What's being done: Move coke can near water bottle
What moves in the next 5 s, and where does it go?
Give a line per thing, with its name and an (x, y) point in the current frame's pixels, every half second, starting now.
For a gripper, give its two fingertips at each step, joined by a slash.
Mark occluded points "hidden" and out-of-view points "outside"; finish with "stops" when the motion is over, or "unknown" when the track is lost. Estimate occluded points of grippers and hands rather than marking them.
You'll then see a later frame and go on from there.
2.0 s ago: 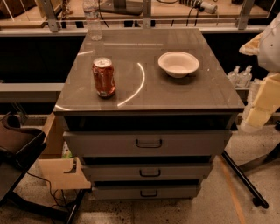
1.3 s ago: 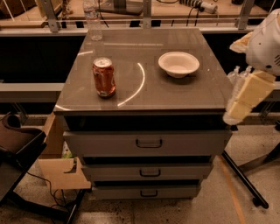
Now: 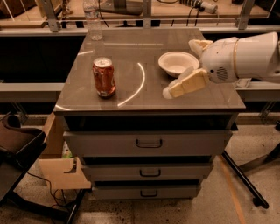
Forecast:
robot gripper: (166, 94)/(191, 43) (162, 92)/(188, 42) (152, 92)/(178, 45) (138, 91)/(163, 47) (126, 88)/(150, 47) (117, 88)/(140, 48) (109, 88)/(132, 49) (102, 89)/(124, 52) (96, 86)/(112, 59) (92, 82)/(103, 64) (92, 81)/(102, 65)

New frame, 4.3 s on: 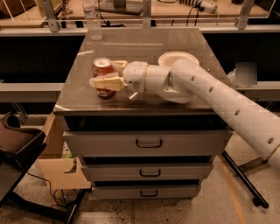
red coke can: (104, 77) (104, 77) (103, 77) (104, 73) (107, 50) (107, 44) (111, 39) (118, 34) (122, 29) stops
robot gripper: (92, 82)/(103, 64) (92, 81)/(102, 65) (92, 80)/(101, 65) (93, 74)/(102, 60) (94, 51)/(104, 37) (94, 44)/(102, 32) (99, 37)/(107, 27) (106, 31)/(115, 23) (111, 25)/(120, 18) stops

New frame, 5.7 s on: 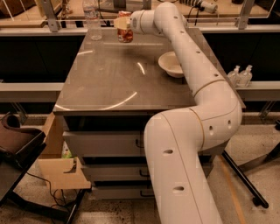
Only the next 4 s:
red coke can: (125, 27) (124, 26) (123, 26) (121, 25) (118, 25) (115, 27) (113, 26) (112, 27) (111, 28)
robot gripper: (114, 23)/(123, 17) (113, 23)/(123, 17) (112, 22)/(121, 16) (110, 22)/(119, 16) (108, 21)/(117, 16) (104, 24)/(114, 17) (102, 23)/(112, 17) (100, 23)/(111, 17) (98, 24)/(112, 16)

